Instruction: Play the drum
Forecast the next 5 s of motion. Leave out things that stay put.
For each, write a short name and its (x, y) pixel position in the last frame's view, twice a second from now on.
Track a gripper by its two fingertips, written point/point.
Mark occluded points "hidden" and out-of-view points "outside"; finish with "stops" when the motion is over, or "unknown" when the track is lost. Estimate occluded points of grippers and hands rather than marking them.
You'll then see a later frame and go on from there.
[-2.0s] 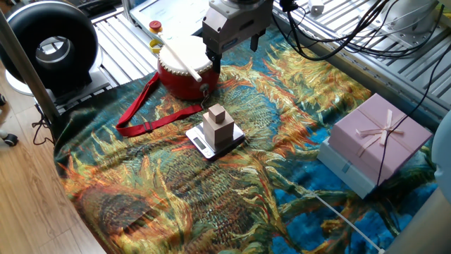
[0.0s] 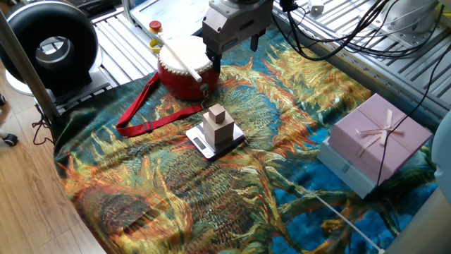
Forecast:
gripper: (218, 70)/(253, 51) (218, 70)/(253, 51) (218, 70)/(253, 51) (236, 61)/(238, 60) (237, 61)/(240, 60) (236, 61)/(239, 60) (235, 61)/(238, 59) (238, 60)/(240, 59) (242, 61)/(245, 60) (246, 63)/(249, 62) (261, 64)/(263, 63)

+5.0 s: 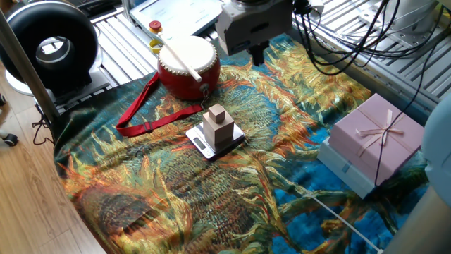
gripper: (259, 65)/(262, 64) (247, 65)/(250, 64) (243, 63)/(245, 63) (240, 57)/(243, 56) (234, 42)/(236, 41) (223, 32)/(226, 31) (212, 24)/(214, 23) (197, 22)/(200, 21) (180, 21)/(183, 21) (176, 24)/(179, 23) (171, 30)/(185, 26)

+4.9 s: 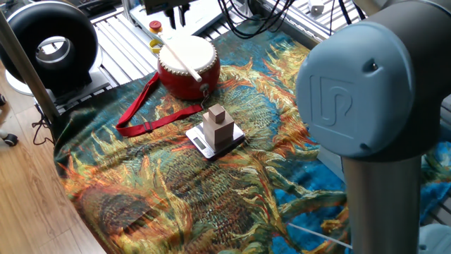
gripper: (175, 27)/(184, 24) (167, 33)/(184, 28) (170, 37)/(178, 35) (174, 41)/(182, 39) (179, 46)/(187, 43) (187, 48)/(195, 44) (192, 51)/(199, 47) (187, 54)/(194, 51) (183, 55)/(191, 52) (182, 57)/(190, 54) (183, 59)/(191, 56)

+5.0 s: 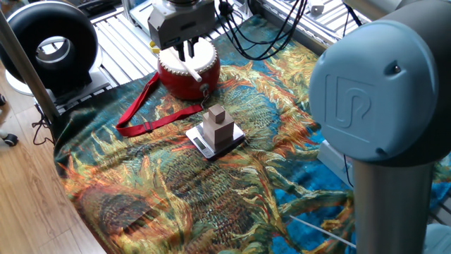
wooden drumstick: (179, 58) (179, 58) (179, 58) (179, 58) (179, 58) (179, 58) (180, 57) (180, 55) (182, 52) (184, 50) (186, 45)
gripper: (183, 59)/(191, 56) (181, 64)/(196, 58) (181, 69)/(195, 63) (180, 72)/(195, 66) (181, 74)/(195, 68) (186, 72)/(188, 71) (187, 71)/(189, 70) (188, 68)/(190, 67) (190, 66)/(192, 66) (192, 64)/(194, 63) (194, 58)/(196, 57)

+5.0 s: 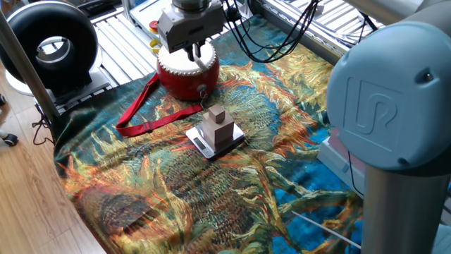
wooden drumstick: (186, 45) (190, 43) (195, 44) (199, 49) (200, 54) (198, 66) (197, 78) (199, 72) (199, 58) (197, 51) (194, 51)
gripper: (194, 58)/(196, 57) (197, 55)/(199, 54) (202, 57)/(205, 56) (207, 62)/(209, 61) (208, 65)/(211, 64) (205, 74)/(208, 73) (199, 87)/(201, 86) (202, 85)/(204, 84) (204, 68)/(206, 67) (204, 60)/(206, 59) (203, 59)/(205, 58)

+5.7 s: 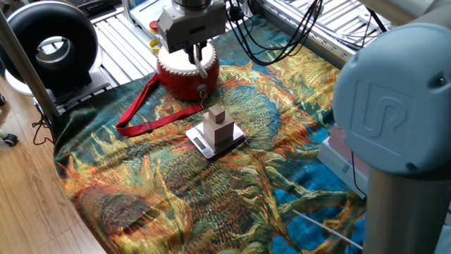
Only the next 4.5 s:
wooden drumstick: (190, 51) (187, 52) (184, 53) (182, 52) (180, 54) (178, 55) stops
gripper: (195, 61)/(198, 60) (192, 62)/(194, 61) (189, 63)/(192, 62) (186, 62)/(189, 61) (184, 63)/(186, 62) (183, 65)/(186, 64) (183, 65)/(185, 64) (178, 65)/(185, 63) (177, 65)/(185, 63) (179, 62)/(187, 59)

